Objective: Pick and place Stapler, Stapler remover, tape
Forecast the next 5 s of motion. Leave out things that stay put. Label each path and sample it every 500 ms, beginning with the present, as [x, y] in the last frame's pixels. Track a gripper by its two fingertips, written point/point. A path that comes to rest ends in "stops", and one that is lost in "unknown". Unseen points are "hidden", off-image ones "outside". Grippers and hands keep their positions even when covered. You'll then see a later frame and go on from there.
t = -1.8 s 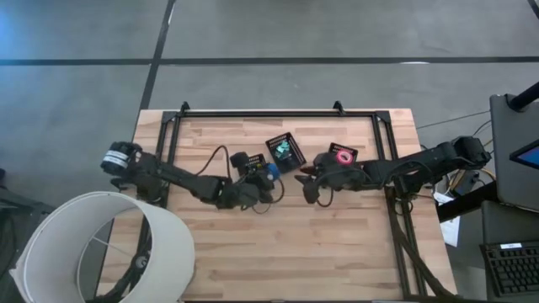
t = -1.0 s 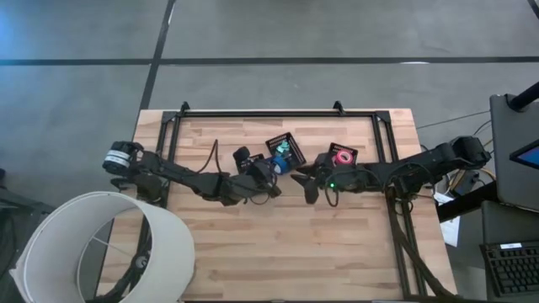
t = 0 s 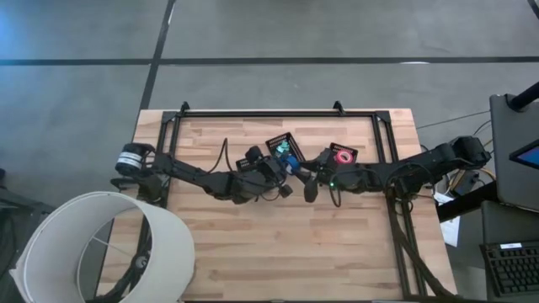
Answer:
blue tape roll: [291, 164] [293, 164] [294, 163] [296, 162] [314, 165] [332, 167] [332, 169] [333, 170] hidden hidden hidden
robot's left gripper: [286, 155]/[288, 157] [289, 156]/[291, 158] [288, 156]/[292, 160] [287, 157]/[291, 163] [284, 159]/[288, 166] [282, 165]/[286, 172] [282, 166]/[286, 173] [282, 166]/[286, 173] [282, 166]/[286, 173] [278, 168]/[281, 175] [257, 172]/[258, 173]
robot's right gripper: [292, 170]/[296, 163] [292, 170]/[296, 163] [293, 168]/[295, 164] [295, 168]/[298, 164] [315, 164]/[319, 161] [329, 169]/[334, 168] [330, 171]/[335, 170] [330, 173]/[336, 172] [328, 173]/[335, 170] [321, 174]/[326, 170] [317, 179]/[320, 176]

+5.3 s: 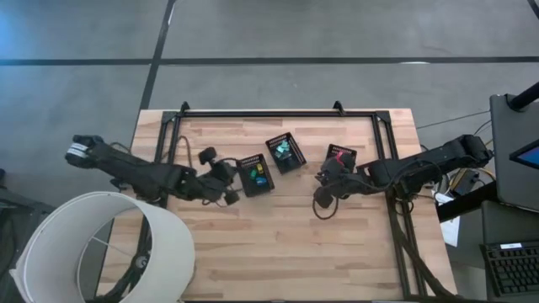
robot's left gripper: [241, 166]/[241, 167] [222, 161]/[222, 161] [214, 159]/[214, 159] [220, 179]/[220, 179] [211, 172]/[211, 173] [207, 173]/[207, 173] [208, 176]/[208, 176] stops
robot's right gripper: [316, 177]/[318, 175] [317, 175]/[317, 175] [312, 187]/[312, 187] [315, 190]/[315, 190] [331, 182]/[331, 182] [334, 183]/[334, 183] [334, 180]/[334, 180] [336, 179]/[336, 179] stops

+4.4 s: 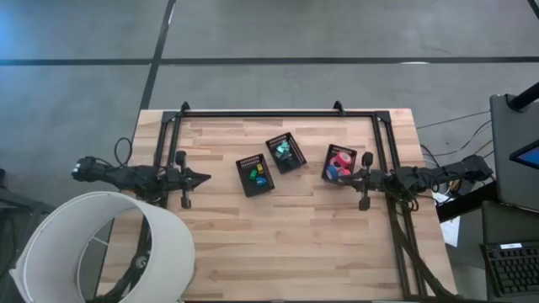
robot's left gripper: [210, 176]/[210, 176] [210, 176]/[210, 177] [210, 179]/[210, 180] [208, 188]/[208, 188] [211, 185]/[211, 185] stops

